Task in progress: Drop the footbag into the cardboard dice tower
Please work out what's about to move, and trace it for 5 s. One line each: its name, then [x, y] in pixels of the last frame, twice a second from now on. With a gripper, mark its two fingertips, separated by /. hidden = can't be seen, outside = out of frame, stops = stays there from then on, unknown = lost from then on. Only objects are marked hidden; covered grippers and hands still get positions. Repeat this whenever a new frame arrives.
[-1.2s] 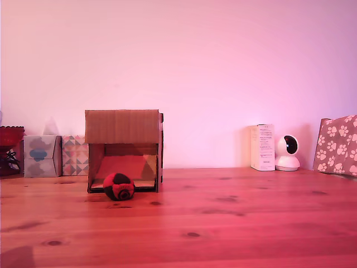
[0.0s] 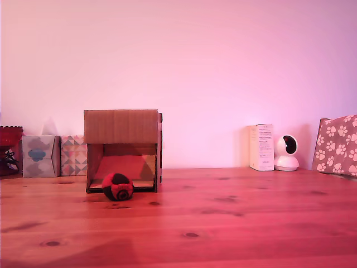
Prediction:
red and black footbag: [119, 187] [119, 187] [119, 187] [119, 187] [119, 187] [119, 187] [117, 187] [113, 162] [107, 132] [108, 81] [116, 58]
gripper: outside [41, 122]/[42, 122] [77, 129]/[77, 129] [102, 146]/[103, 146] [99, 170]/[126, 168] [105, 177]/[135, 178] [112, 184]/[132, 185] [119, 185]/[124, 186] [113, 134]/[117, 134] [108, 67]/[112, 66] [119, 40]/[123, 39]

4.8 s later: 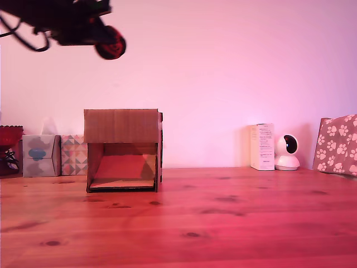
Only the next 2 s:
red and black footbag: [110, 43] [124, 80] [120, 121] [111, 162] [106, 186]
gripper: [111, 40]/[115, 39] [128, 75]/[132, 74] [125, 95]/[139, 93] [125, 80]/[134, 78] [121, 95]/[122, 95]

